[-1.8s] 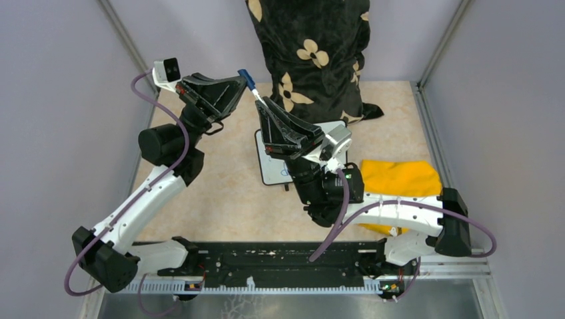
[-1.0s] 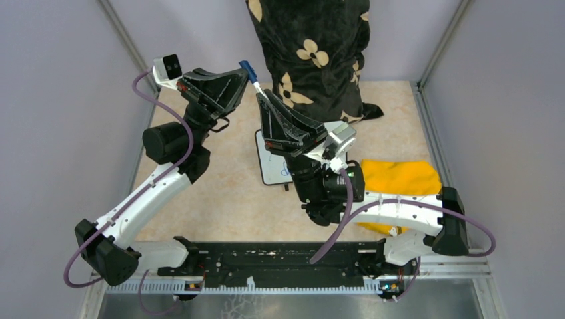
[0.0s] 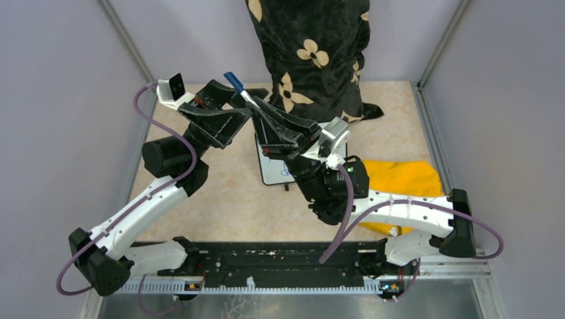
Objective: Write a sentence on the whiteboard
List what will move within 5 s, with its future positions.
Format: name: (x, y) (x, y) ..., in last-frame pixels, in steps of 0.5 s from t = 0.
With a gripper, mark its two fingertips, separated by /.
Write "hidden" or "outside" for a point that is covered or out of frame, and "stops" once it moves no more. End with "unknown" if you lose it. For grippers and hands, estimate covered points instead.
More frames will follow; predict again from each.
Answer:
marker with blue cap: (260, 108) (261, 125) (262, 135) (273, 129) (279, 124) (270, 111) (269, 114) (272, 117) (271, 119) stops
robot's left gripper: (265, 90)/(250, 108) (244, 87)/(235, 110) (248, 91)/(242, 105) (251, 99)/(249, 102) (259, 96)/(259, 96) (253, 81)/(253, 81) (266, 96)/(258, 106) (262, 99)/(255, 109) (264, 102)/(259, 109) stops
robot's right gripper: (250, 100)/(253, 98) (257, 118)/(260, 115) (252, 129)/(254, 126) (265, 123)/(268, 120) (271, 117)/(274, 115) (263, 102)/(267, 99) (261, 106)/(264, 103) (267, 111)/(270, 109) (265, 113)/(268, 110) (262, 116)/(265, 114) (259, 130)/(272, 117)

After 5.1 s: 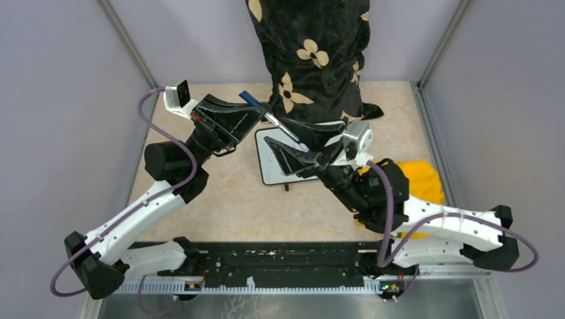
marker with blue cap: (275, 122) (278, 134) (271, 182) (267, 188) (262, 186) (261, 185) (261, 183) (249, 174) (223, 173) (223, 176) (228, 177)
robot's left gripper: (266, 105)/(266, 105) (278, 126)/(278, 126) (274, 178)/(274, 178) (271, 181)/(271, 181) (267, 181)/(267, 181) (265, 177)/(267, 184) (269, 186)/(269, 186) (253, 163)/(253, 163) (220, 170)/(220, 170) (225, 172)/(225, 172) (230, 178)/(230, 178)
robot's right gripper: (267, 135)/(282, 119) (308, 161)/(320, 148) (267, 200)/(275, 187) (262, 196)/(266, 190) (258, 199)/(261, 194) (258, 199)/(259, 198) (259, 198)/(260, 197) (268, 201)/(281, 190) (299, 189)/(317, 184) stops

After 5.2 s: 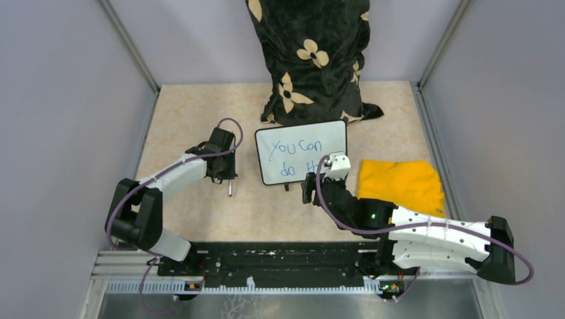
robot's left gripper: (232, 178)/(232, 178) (234, 181)/(234, 181) (236, 182)/(236, 182) (236, 183)/(237, 182) (235, 182)/(238, 182) (235, 182)/(238, 182) (235, 182)/(238, 182) (235, 182)/(240, 182) (228, 167)/(239, 166) (227, 138)/(250, 139) (244, 104)/(270, 102)
robot's right gripper: (303, 182)/(323, 179) (302, 184)/(321, 180) (300, 185)/(320, 181) (300, 186)/(320, 181) (301, 186)/(320, 182) (301, 186)/(320, 182) (301, 186)/(320, 182) (300, 186)/(320, 182) (305, 185)/(325, 179) (308, 174)/(335, 169) (313, 136)/(348, 136)

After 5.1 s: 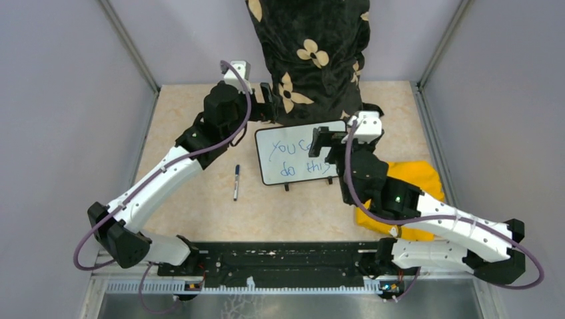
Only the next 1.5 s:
robot's left gripper: (250, 96)/(277, 98) (241, 116)/(268, 123) (245, 116)/(271, 124) (247, 117)/(273, 125)
robot's right gripper: (316, 127)/(352, 128) (353, 136)/(386, 139) (342, 139)/(376, 140) (329, 142)/(363, 140)

